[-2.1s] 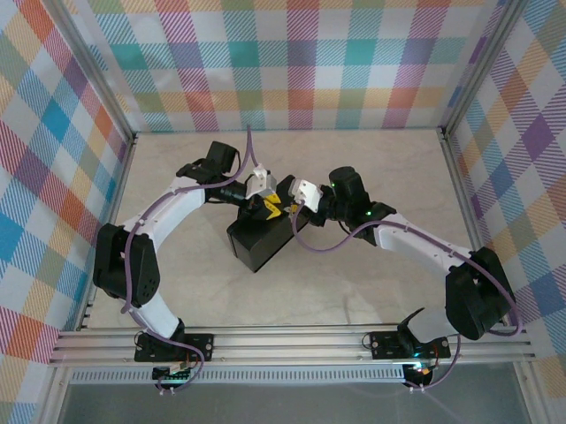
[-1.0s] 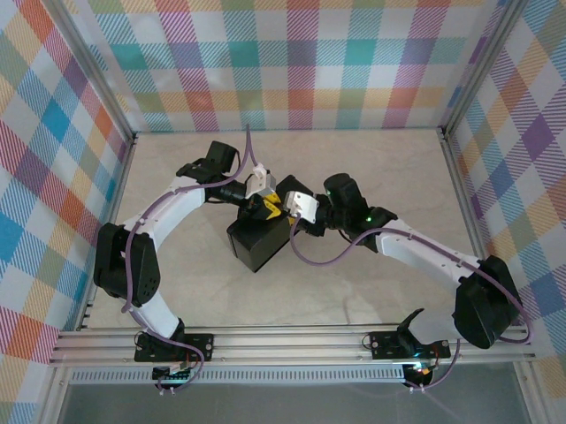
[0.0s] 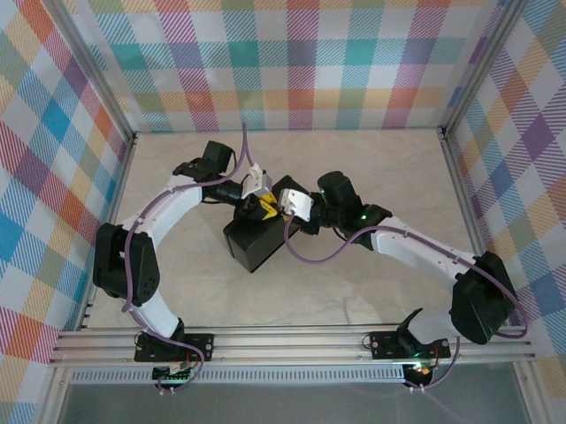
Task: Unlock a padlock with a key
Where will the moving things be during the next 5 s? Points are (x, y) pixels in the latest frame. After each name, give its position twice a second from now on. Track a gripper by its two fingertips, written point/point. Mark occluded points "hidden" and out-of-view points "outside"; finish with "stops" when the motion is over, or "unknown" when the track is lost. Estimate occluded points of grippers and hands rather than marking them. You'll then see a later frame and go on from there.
silver keys on a ring: (283, 213) (281, 217) (282, 221) (284, 219) (285, 217) (287, 216) (286, 217) (281, 228) hidden hidden hidden
robot's left gripper: (277, 207)/(276, 213) (275, 209)/(274, 215) (276, 210)/(275, 216) (276, 210)/(275, 216) (276, 211)/(276, 212) (274, 204)/(274, 209) (264, 198)/(265, 205) (257, 194)/(259, 199) (234, 172)/(239, 174) (220, 177)/(225, 178) (226, 190)/(231, 191)
robot's right gripper: (287, 211)/(288, 205) (283, 207)/(283, 207) (282, 210)/(282, 210) (284, 209)/(284, 209) (287, 208)/(289, 206) (289, 204)/(295, 201) (281, 205)/(288, 196) (275, 211)/(282, 198) (271, 224)/(277, 203) (269, 222)/(274, 207) (267, 212)/(272, 203)

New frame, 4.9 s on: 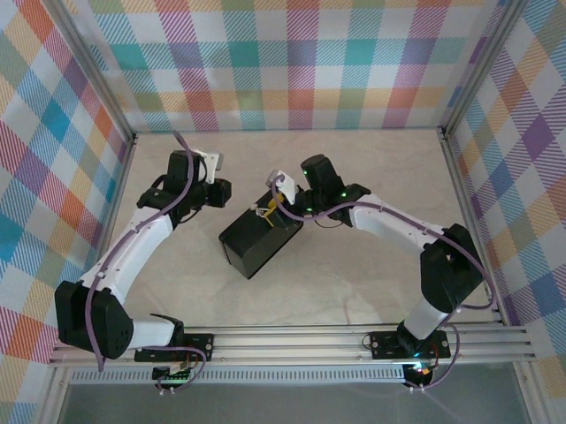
black tin box with painted lid: (262, 230) (262, 230) (262, 230) (261, 229) (260, 227) (260, 223) (267, 214) (270, 205) (268, 202) (266, 199) (265, 198)
small black padlock: (264, 212) (264, 213) (264, 214) (264, 213) (263, 210) (263, 206) (270, 196) (270, 188) (267, 183) (264, 178) (263, 178)
robot's left gripper: (223, 186)/(228, 187) (228, 193)/(233, 195) (228, 197)/(233, 198) (230, 198)/(233, 199) (232, 200)/(235, 201) (235, 204)/(238, 205) (239, 207)/(242, 208) (250, 213)/(253, 214) (253, 213)/(256, 214) (253, 212)/(255, 213) (237, 170)/(242, 171)
robot's right gripper: (267, 213)/(271, 203) (269, 213)/(276, 198) (275, 221)/(280, 202) (275, 217)/(278, 206) (273, 213)/(275, 206) (272, 205)/(276, 201) (277, 192)/(283, 191) (275, 186)/(281, 186) (270, 179)/(276, 181) (265, 175)/(271, 177) (265, 175)/(271, 176)

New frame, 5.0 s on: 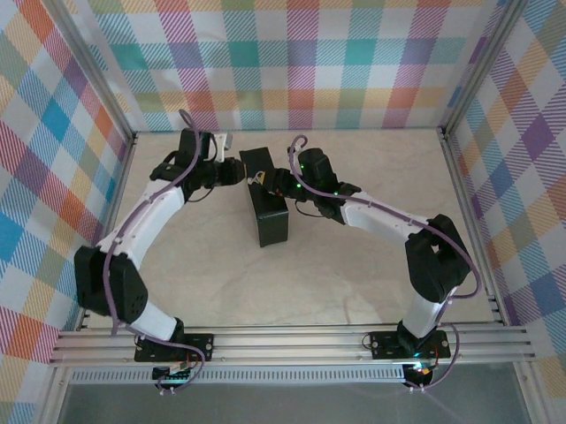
small black padlock: (263, 178) (263, 178) (262, 178) (259, 178) (257, 177) (258, 177) hidden hidden hidden (330, 221) (330, 221)
robot's left gripper: (237, 170)/(242, 170) (239, 158)/(244, 158) (244, 161)/(247, 161) (242, 159)/(244, 159) (245, 161)/(247, 161) (247, 163)/(249, 163) (243, 165)/(250, 164) (230, 163)/(241, 163) (210, 163)/(240, 164) (198, 185)/(228, 178) (192, 206)/(221, 195)
robot's right gripper: (265, 175)/(271, 176) (265, 176)/(271, 177) (264, 173)/(270, 174) (260, 170)/(266, 172) (256, 169)/(262, 172) (261, 166)/(267, 169) (283, 157)/(288, 159) (332, 196)/(338, 198) (332, 210)/(345, 213) (297, 185)/(325, 184) (261, 199)/(292, 193)

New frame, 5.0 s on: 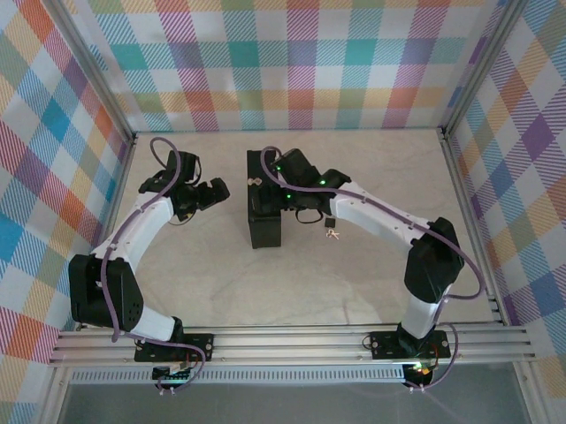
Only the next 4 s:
black tin box with painted lid: (264, 199) (264, 199) (264, 199) (271, 197) (277, 195) (279, 196) stops
robot's left gripper: (192, 206)/(221, 195) (193, 219)/(221, 207) (194, 220)/(223, 208) (196, 225)/(225, 214) (230, 197)/(260, 191) (232, 196)/(261, 192) (202, 185)/(233, 178) (166, 209)/(197, 206) (178, 212)/(207, 211)
robot's right gripper: (262, 198)/(292, 193) (254, 199)/(286, 195) (248, 196)/(279, 193) (255, 197)/(281, 195) (290, 193)/(306, 202) (294, 200)/(311, 210) (317, 190)/(340, 196) (376, 201)/(406, 207) (381, 206)/(411, 208)

